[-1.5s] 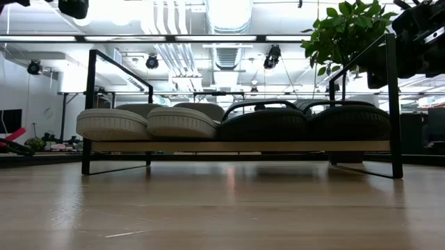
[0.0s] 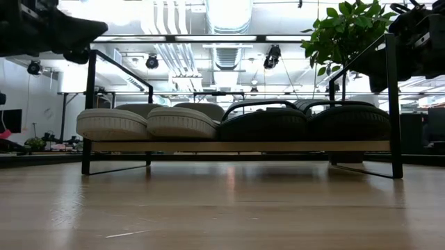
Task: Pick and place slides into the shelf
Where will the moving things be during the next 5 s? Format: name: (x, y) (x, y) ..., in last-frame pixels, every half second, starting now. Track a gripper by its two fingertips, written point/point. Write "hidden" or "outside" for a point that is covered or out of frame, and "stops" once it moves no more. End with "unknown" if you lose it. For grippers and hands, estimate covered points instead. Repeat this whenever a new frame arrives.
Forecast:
robot's left gripper: (103, 28)/(103, 28) (103, 49)/(103, 49) stops
robot's right gripper: (346, 66)/(346, 66) (347, 66)/(347, 66) (356, 47)/(356, 47) stops

